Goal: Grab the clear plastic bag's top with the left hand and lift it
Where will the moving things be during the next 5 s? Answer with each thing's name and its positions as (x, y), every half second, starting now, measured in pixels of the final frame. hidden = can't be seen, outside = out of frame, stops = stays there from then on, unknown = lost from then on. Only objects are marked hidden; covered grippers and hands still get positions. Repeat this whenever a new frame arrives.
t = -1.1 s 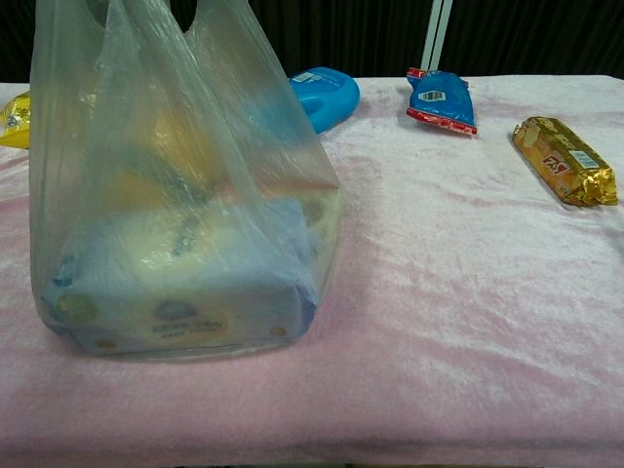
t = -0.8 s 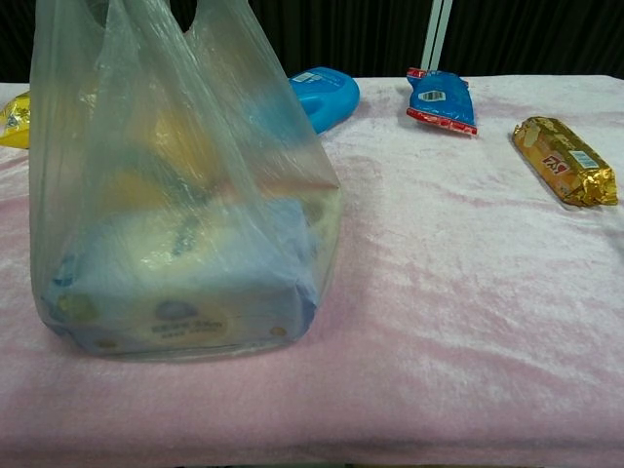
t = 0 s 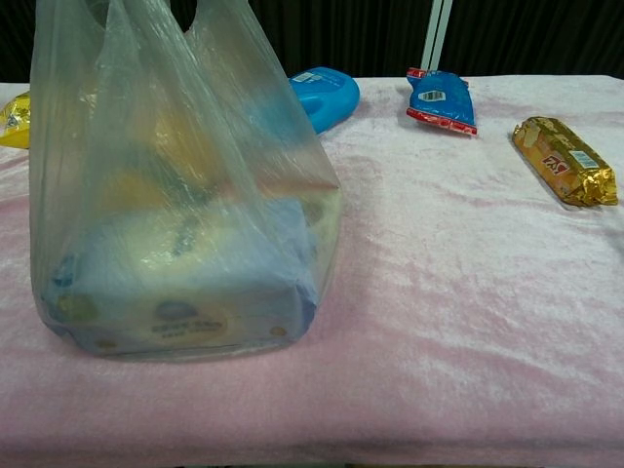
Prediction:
clear plastic bag of groceries: (175, 185) (176, 185) (176, 185) (182, 185) (188, 185) (197, 184) (206, 184) (217, 181) (257, 167) (326, 144) (292, 141)

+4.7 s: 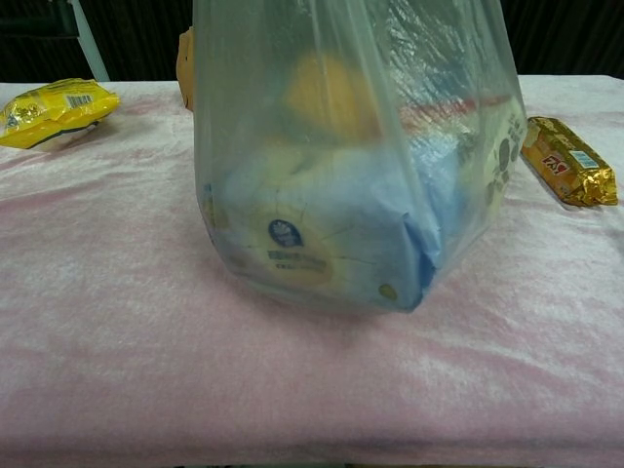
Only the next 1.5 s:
clear plastic bag of groceries: (353, 135) (251, 145) (290, 143) (326, 120)

